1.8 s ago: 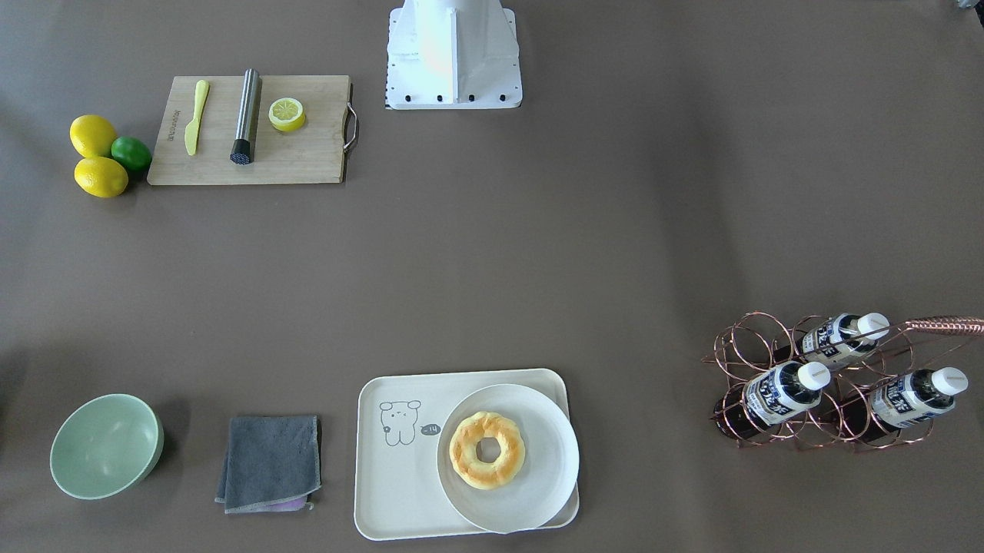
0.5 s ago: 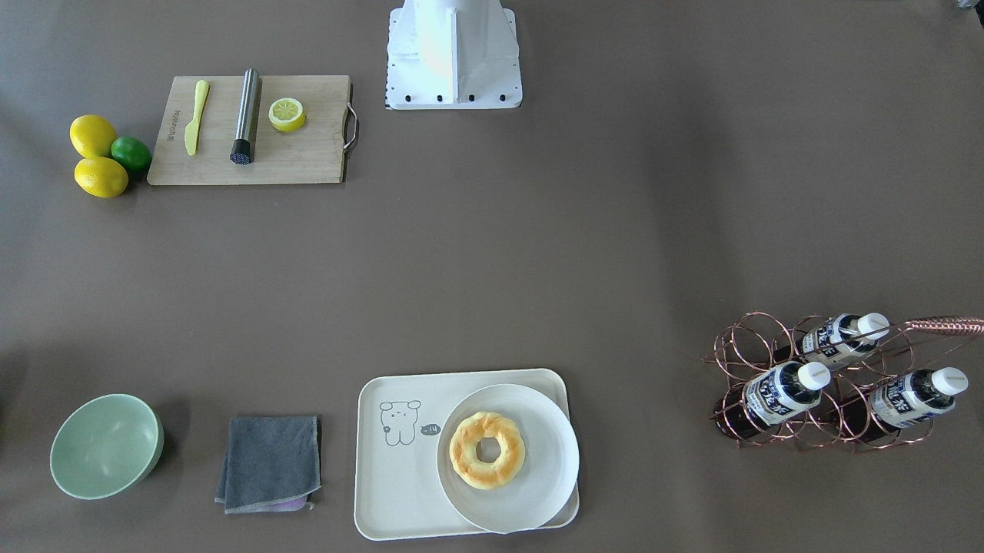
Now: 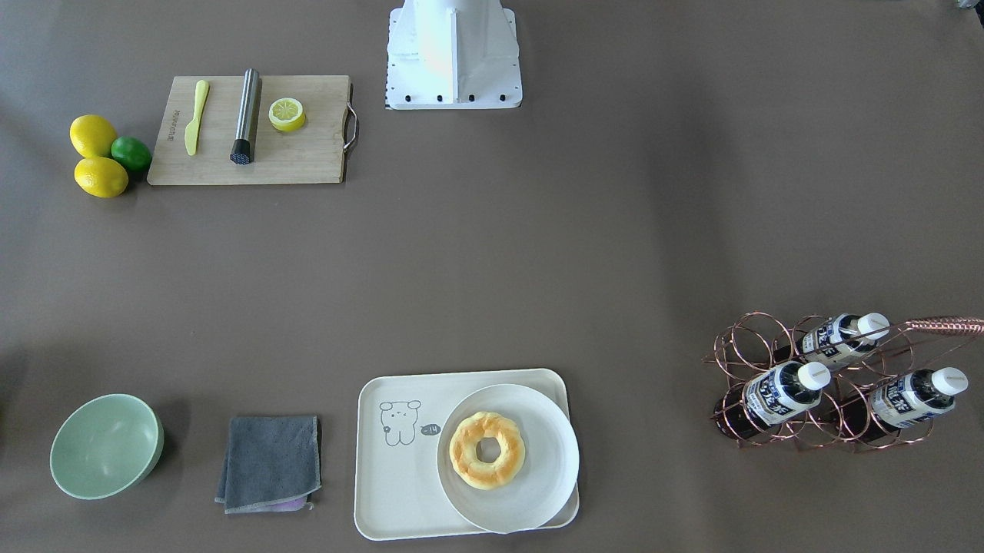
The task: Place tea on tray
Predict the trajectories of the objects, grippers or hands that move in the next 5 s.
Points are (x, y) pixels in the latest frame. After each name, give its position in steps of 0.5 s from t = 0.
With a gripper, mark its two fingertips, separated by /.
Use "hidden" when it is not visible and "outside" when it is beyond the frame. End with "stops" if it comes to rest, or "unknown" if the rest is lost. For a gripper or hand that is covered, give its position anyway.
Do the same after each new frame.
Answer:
dark tea bottle with white cap: (829, 343) (829, 343) (829, 343) (829, 343) (829, 343) (829, 343) (829, 343) (839, 333) (849, 323) (857, 312) (786, 272)
robot's left gripper: outside outside outside outside/(964, 225) (927, 280)/(861, 268) (896, 305)/(840, 296) (895, 332)/(844, 326) (891, 333)/(847, 327) (882, 328)/(857, 325) (924, 294)/(898, 289) (966, 223)/(934, 216)

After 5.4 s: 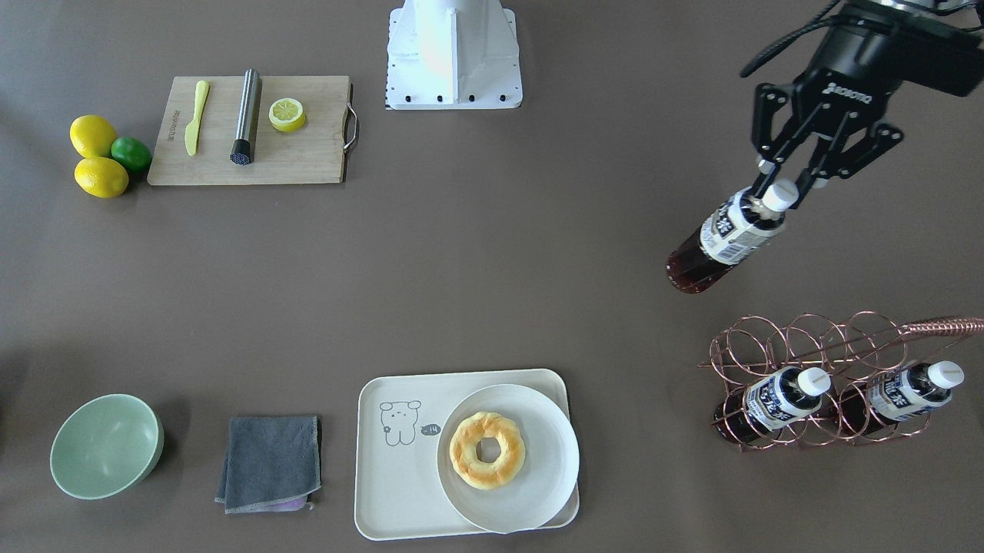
dark tea bottle with white cap: (727, 240) (629, 243) (539, 246) (495, 244) (452, 243) stops
robot's left gripper: (814, 202)/(785, 193) (592, 211)/(566, 202) (486, 202)/(463, 193) (472, 208)/(450, 200) (471, 207)/(445, 198) (508, 191)/(448, 169) (655, 184)/(584, 163) (827, 182)/(754, 166) (959, 192)/(884, 178) outside/(947, 188) outside/(946, 191)
robot's right gripper: outside outside outside outside outside outside outside outside (211, 187)/(144, 219) (403, 180)/(333, 193) (460, 188)/(393, 193)

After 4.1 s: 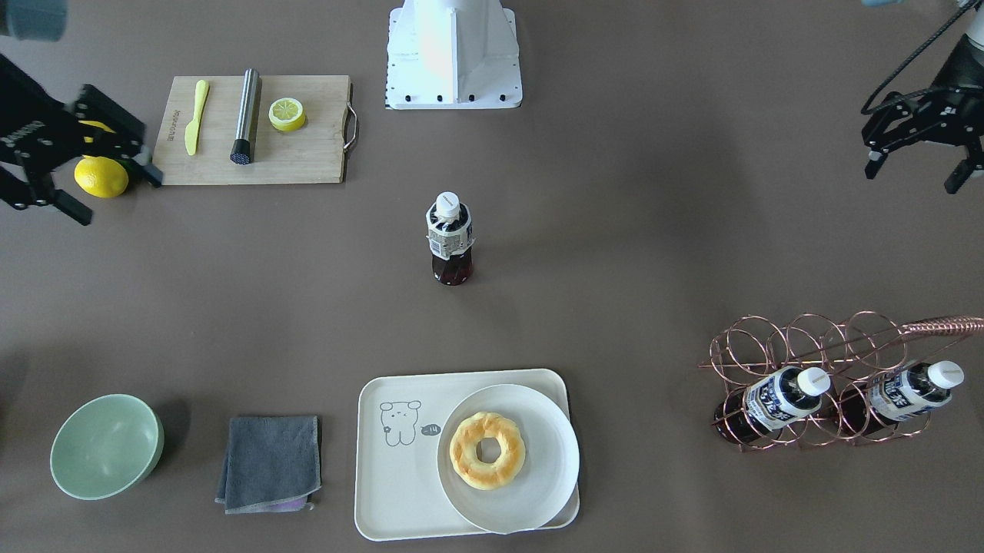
dark tea bottle with white cap: (450, 241) (450, 241) (450, 241) (450, 241) (450, 241) (450, 241) (450, 241) (448, 244) (433, 262) (418, 282) (403, 348)
robot's left gripper: (979, 195)/(904, 181) outside/(949, 188) outside/(945, 191) outside/(943, 192) outside/(943, 193) outside/(943, 194) outside/(940, 193) outside/(938, 193) outside/(938, 191) stops
robot's right gripper: (257, 190)/(191, 219) (417, 178)/(347, 189) (464, 189)/(398, 194) (470, 190)/(410, 194) (472, 195)/(419, 200) (475, 205)/(425, 211) (470, 207)/(428, 212) (460, 213)/(437, 216) (427, 246)/(400, 250) (396, 371)/(366, 375) (383, 405)/(354, 408)

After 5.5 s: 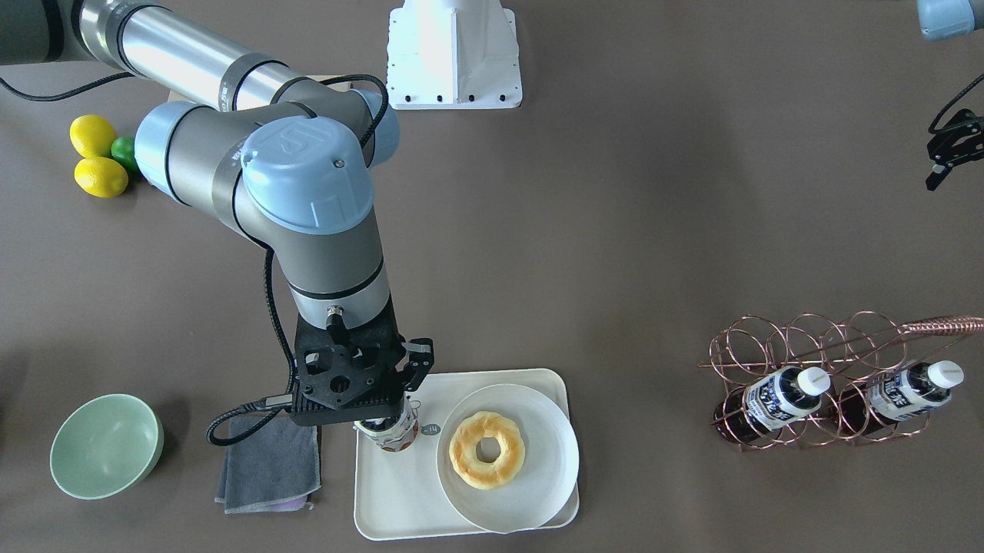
robot's left gripper: outside/(932, 188) outside/(932, 189) outside/(933, 191) outside/(934, 191) outside outside outside outside stops
robot's right gripper: (395, 403)/(367, 407) (396, 401)/(368, 405) (410, 399)/(349, 407) (389, 392)/(306, 404) (220, 350)/(133, 368) (17, 290)/outside outside outside stops

